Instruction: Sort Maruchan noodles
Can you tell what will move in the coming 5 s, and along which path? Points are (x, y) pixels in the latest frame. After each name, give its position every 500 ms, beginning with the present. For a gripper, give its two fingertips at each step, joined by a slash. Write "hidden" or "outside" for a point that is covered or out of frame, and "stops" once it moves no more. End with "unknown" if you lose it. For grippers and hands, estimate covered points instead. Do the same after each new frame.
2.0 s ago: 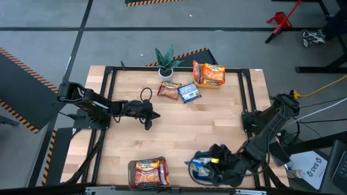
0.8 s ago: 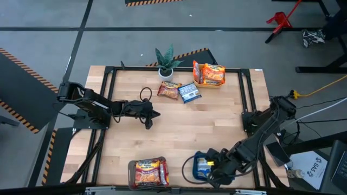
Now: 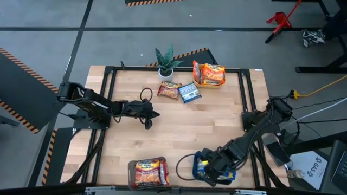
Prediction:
blue ramen packet: (189, 93) (189, 93) (189, 93) (189, 93) (189, 93) (189, 93) (189, 93) (189, 93) (189, 93) (188, 102) (185, 115)
robot's left gripper: (160, 115)/(160, 115) (160, 115)/(160, 115) (160, 115)/(160, 115) (160, 114)/(160, 114) (160, 114)/(160, 114) (160, 114)/(160, 114) (161, 115)/(161, 115) (169, 99)/(169, 99) (164, 98)/(164, 98) (162, 101)/(162, 101) (168, 109)/(168, 109)
robot's right gripper: (210, 172)/(210, 172) (210, 171)/(210, 171) (207, 165)/(207, 165) (205, 154)/(207, 150) (208, 144)/(210, 140) (205, 154)/(207, 150) (197, 144)/(199, 140) (185, 103)/(188, 100) (186, 95)/(187, 95) (185, 107)/(185, 107) (180, 126)/(180, 126)

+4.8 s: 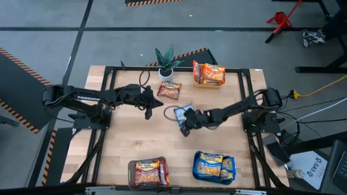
blue ramen packet: (185, 115) (184, 116) (184, 116) (185, 117) (183, 117) (182, 116) (182, 116) (184, 114) (184, 116) (187, 123) (205, 153)
robot's left gripper: (163, 104)/(163, 104) (175, 113)/(175, 113) (176, 115)/(176, 115) (178, 113)/(178, 113) (176, 114)/(176, 114) (175, 112)/(175, 112) (175, 111)/(175, 111) (174, 113)/(174, 113) (174, 114)/(174, 114) (167, 110)/(167, 110) (164, 109)/(164, 109)
robot's right gripper: (183, 123)/(183, 122) (181, 122)/(181, 122) (189, 118)/(189, 118) (191, 119)/(193, 117) (187, 124)/(189, 121) (190, 127)/(190, 121) (187, 128)/(185, 119) (187, 120)/(184, 114) (185, 118)/(185, 115) (190, 129)/(190, 125) (208, 152)/(209, 149)

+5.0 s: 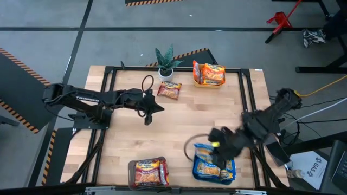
blue ramen packet: (205, 153) (209, 165) stops
robot's left gripper: (164, 109)/(164, 109) (164, 111)/(164, 111) (164, 109)/(164, 109) (164, 109)/(164, 109) (164, 109)/(164, 109) (164, 109)/(164, 109) (164, 109)/(164, 109) (164, 109)/(164, 109) (162, 101)/(162, 101) (162, 94)/(162, 94) (165, 92)/(165, 92)
robot's right gripper: (208, 152)/(209, 149) (211, 172)/(212, 169) (214, 161)/(215, 159) (213, 163)/(214, 162) (213, 166)/(213, 164) (212, 164)/(213, 161) (213, 165)/(215, 162) (212, 160)/(215, 157) (205, 141)/(206, 140) (193, 113)/(194, 110) (192, 106)/(194, 102)

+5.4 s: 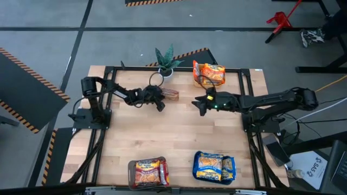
dark red ramen packet: (169, 94) (169, 93) (169, 93) (169, 93) (169, 93) (166, 94) (157, 112) (149, 142) (148, 158) (148, 171) (149, 174)
robot's left gripper: (163, 99)/(163, 99) (163, 101)/(163, 101) (163, 101)/(163, 101) (163, 101)/(163, 101) (163, 101)/(163, 101) (160, 104)/(160, 104) (142, 101)/(142, 101) (120, 90)/(120, 90) stops
robot's right gripper: (192, 102)/(195, 99) (178, 95)/(181, 88) (171, 89)/(173, 81) (171, 94)/(173, 86) (170, 95)/(171, 91) (171, 92)/(171, 90) (161, 111)/(161, 108) (151, 148)/(150, 145) (145, 161)/(145, 158) (149, 169)/(149, 166) (151, 171)/(151, 168)

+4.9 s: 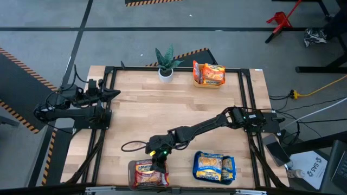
robot's left gripper: (121, 92)/(121, 92) (121, 92)/(121, 92) (121, 92)/(121, 92) (121, 90)/(121, 90) (121, 90)/(121, 90) (121, 91)/(121, 91) (121, 91)/(121, 91) (121, 94)/(121, 94) (120, 100)/(120, 100) (131, 106)/(131, 106) (131, 109)/(131, 109)
robot's right gripper: (150, 170)/(150, 167) (151, 173)/(151, 168) (151, 174)/(151, 168) (154, 174)/(153, 170) (155, 172)/(154, 167) (152, 168)/(151, 163) (150, 151)/(149, 147) (193, 118)/(187, 112) (220, 98)/(216, 90) (223, 106)/(220, 100) (237, 100)/(234, 94)

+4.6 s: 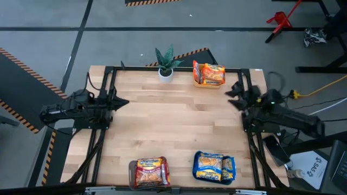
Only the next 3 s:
robot's left gripper: (130, 103)/(130, 103) (134, 114)/(134, 114) (137, 116)/(137, 116) (138, 111)/(138, 111) stops
robot's right gripper: (226, 102)/(223, 96) (234, 100)/(232, 94) (229, 115)/(224, 110) (219, 114)/(217, 109) stops

